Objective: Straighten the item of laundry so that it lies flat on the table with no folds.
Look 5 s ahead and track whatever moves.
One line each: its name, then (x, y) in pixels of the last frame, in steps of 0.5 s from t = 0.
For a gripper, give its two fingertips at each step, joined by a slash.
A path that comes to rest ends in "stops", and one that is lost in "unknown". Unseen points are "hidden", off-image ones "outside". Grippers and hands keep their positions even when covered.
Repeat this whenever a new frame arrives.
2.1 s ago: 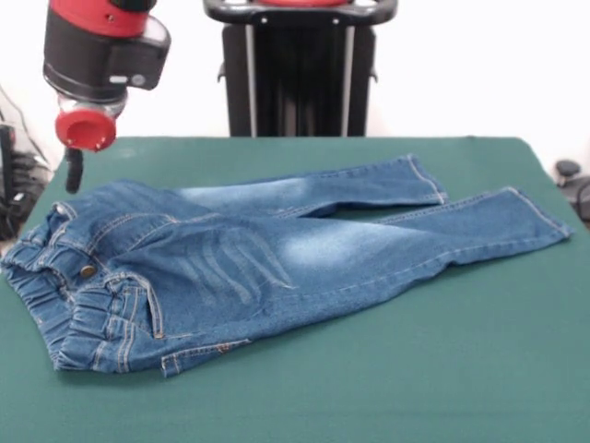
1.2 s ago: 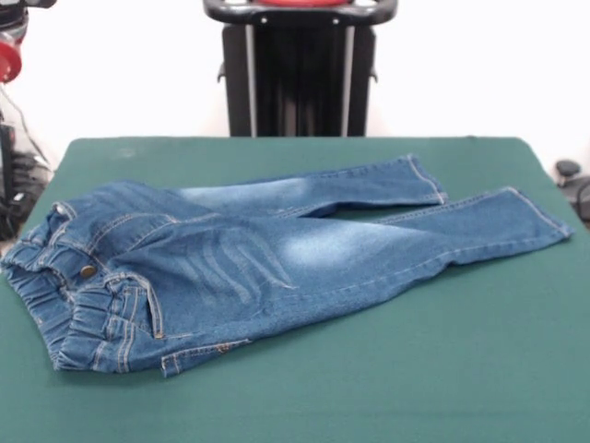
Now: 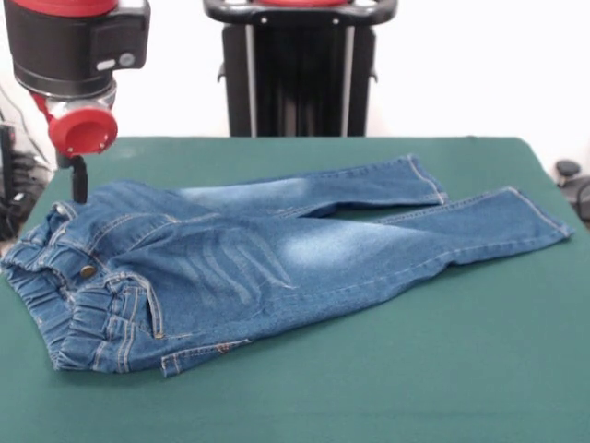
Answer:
gripper: (74, 195)/(63, 169) (87, 231)/(75, 204) (129, 260)/(114, 234) (155, 267)/(138, 241) (136, 256)/(120, 229) (106, 250)/(90, 223) (60, 258)/(43, 230) (57, 253)/(42, 227) (75, 237)/(63, 214) (82, 249)/(70, 228) (94, 258)/(80, 237)

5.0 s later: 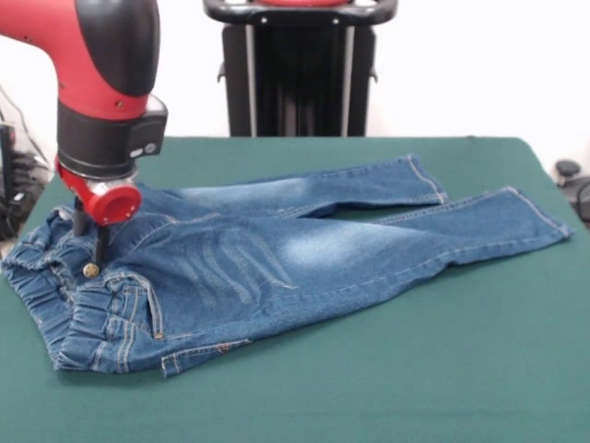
gripper: (94, 258)/(80, 237) (103, 245)/(88, 224) (99, 244)/(84, 222) (101, 254)/(86, 231) (93, 260)/(77, 237) (94, 270)/(77, 247) (100, 286)/(82, 263) (107, 291)/(88, 269) (106, 287)/(86, 265) (105, 286)/(86, 264) (97, 289)/(78, 267)

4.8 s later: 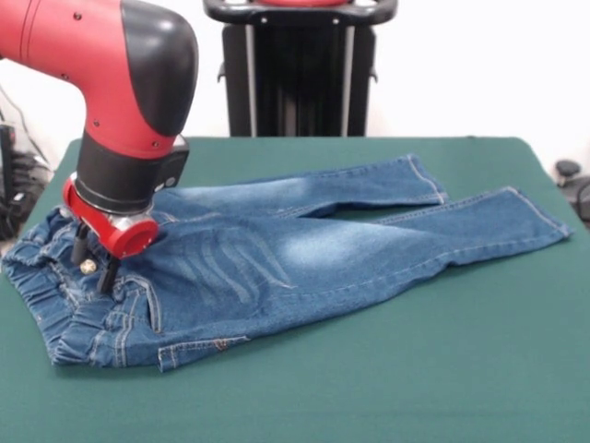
blue denim jeans: (248, 257) (246, 257) (243, 256) (241, 254) (241, 254) (242, 252) (238, 252) (233, 252) (223, 252) (197, 252) (171, 247)
gripper: (99, 287)/(80, 265) (92, 289)/(74, 268) (80, 285)/(71, 266) (76, 276)/(76, 276) (78, 274)/(78, 274) (93, 262)/(93, 262) (71, 261)/(71, 261) (59, 269)/(59, 269) (47, 265)/(47, 265) outside outside

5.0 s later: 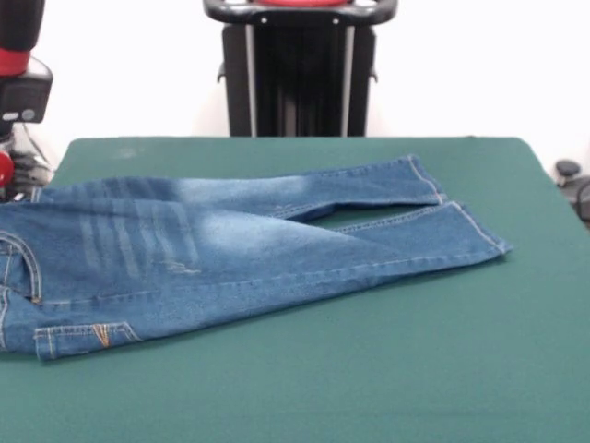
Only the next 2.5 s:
gripper: outside outside outside (3, 183)/outside (61, 171)/(51, 151) (112, 177)/(97, 157)

